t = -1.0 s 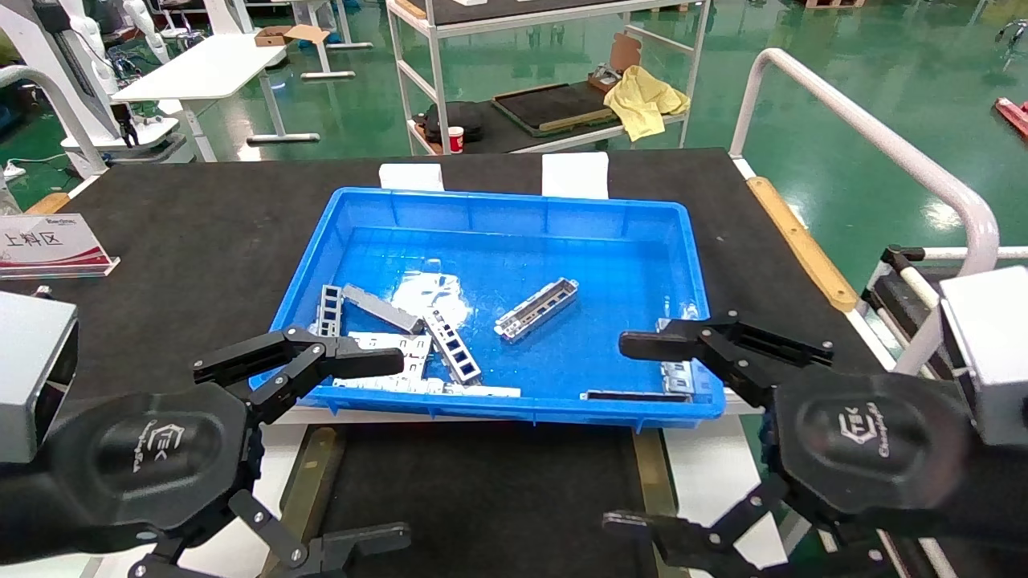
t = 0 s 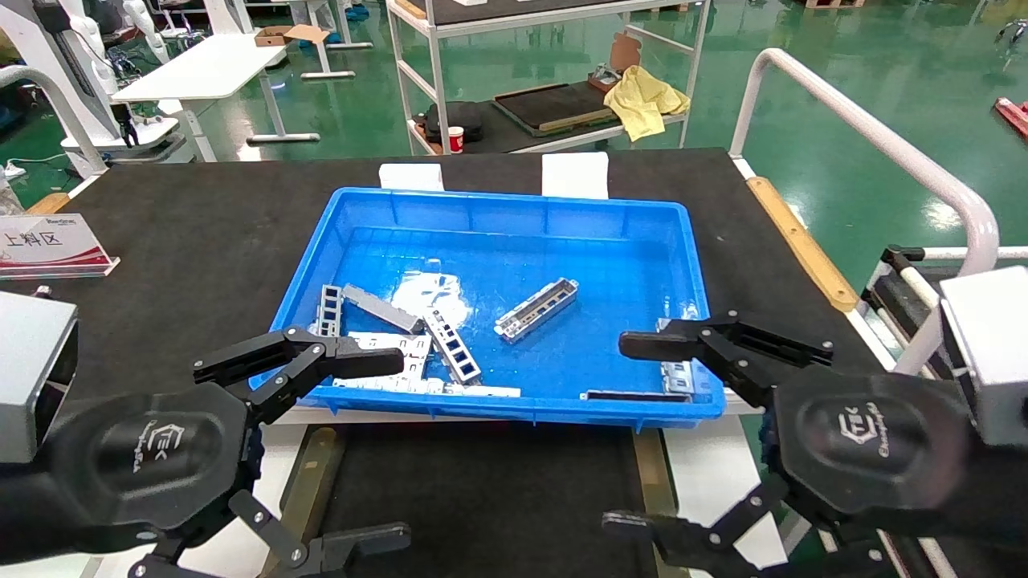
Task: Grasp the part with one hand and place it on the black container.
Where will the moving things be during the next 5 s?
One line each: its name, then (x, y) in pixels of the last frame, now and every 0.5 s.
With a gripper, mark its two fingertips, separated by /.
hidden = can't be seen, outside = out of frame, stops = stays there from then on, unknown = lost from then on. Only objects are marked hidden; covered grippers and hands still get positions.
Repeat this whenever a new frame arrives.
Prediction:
grey slotted metal part: (537, 308) (537, 308) (537, 308) (537, 308) (537, 308) (537, 308) (538, 309) (545, 291) (563, 245) (578, 339) (563, 426)
robot's left gripper: (392, 513)/(390, 374) (414, 495)/(407, 364) (502, 380)/(476, 294) (551, 311)/(516, 258) (555, 323)/(519, 279) (546, 332)/(510, 294) (540, 335)/(513, 308) (533, 315)/(519, 302) (550, 269)/(539, 259) (577, 335)/(569, 319) (522, 535)/(514, 515)
robot's right gripper: (672, 506)/(673, 367) (672, 506)/(673, 367) (672, 506)/(673, 367) (672, 506)/(673, 367) (672, 506)/(673, 367) (668, 501)/(670, 370) (656, 479)/(659, 383) (645, 447)/(647, 408) (644, 431)/(644, 422) stops

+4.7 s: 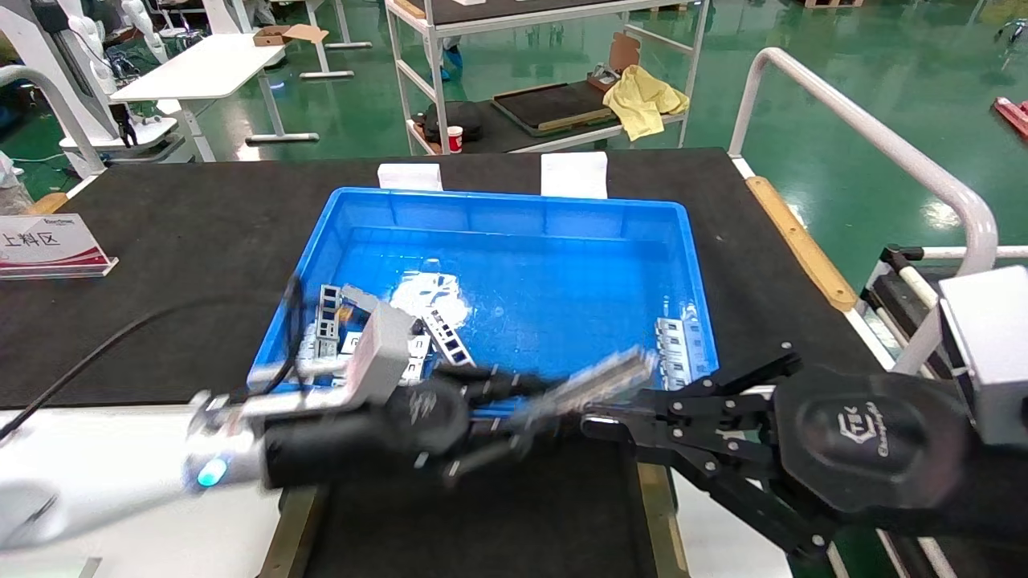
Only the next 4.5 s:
grey slotted metal part: (583, 390) (550, 450) (517, 511) (501, 516) (495, 488) (496, 489) stops
robot's left gripper: (556, 413)/(548, 395) (508, 573)/(499, 556) (499, 560)/(486, 552) (496, 516)/(483, 514) (497, 500)/(484, 499) (497, 500)/(485, 501) (501, 503)/(484, 504) (508, 527)/(473, 514) (496, 564)/(452, 523) (472, 569)/(431, 503)
robot's right gripper: (644, 430)/(644, 423) (644, 430)/(644, 423) (644, 430)/(644, 423) (644, 430)/(644, 423) (644, 430)/(644, 423) (644, 430)/(644, 423) (644, 441)/(646, 413) (652, 472)/(655, 388) (667, 499)/(669, 371) (672, 506)/(673, 367)

